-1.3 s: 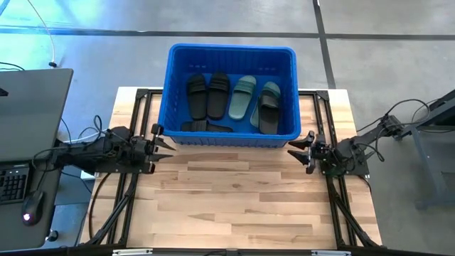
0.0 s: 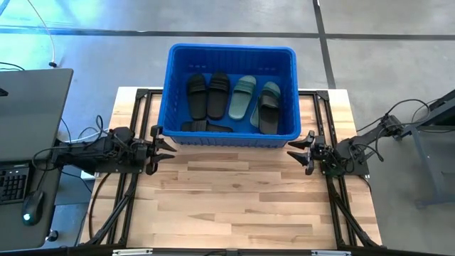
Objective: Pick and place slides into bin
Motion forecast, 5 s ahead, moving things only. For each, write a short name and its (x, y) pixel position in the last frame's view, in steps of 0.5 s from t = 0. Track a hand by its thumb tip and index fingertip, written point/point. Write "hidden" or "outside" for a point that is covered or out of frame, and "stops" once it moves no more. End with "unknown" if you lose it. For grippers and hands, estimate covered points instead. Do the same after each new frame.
hand on the right: outside outside outside (425, 206)/(418, 213) (378, 132)/(380, 139) (337, 47)/(341, 53) outside outside outside outside outside

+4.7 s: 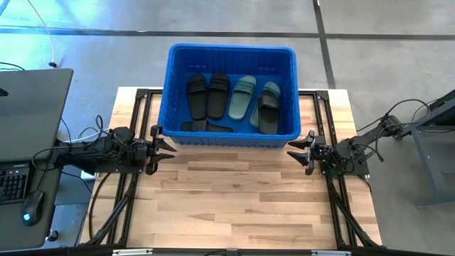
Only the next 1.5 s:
hand on the left: outside (13, 221)/(26, 221) (26, 201)/(42, 201) (30, 200)/(46, 201)

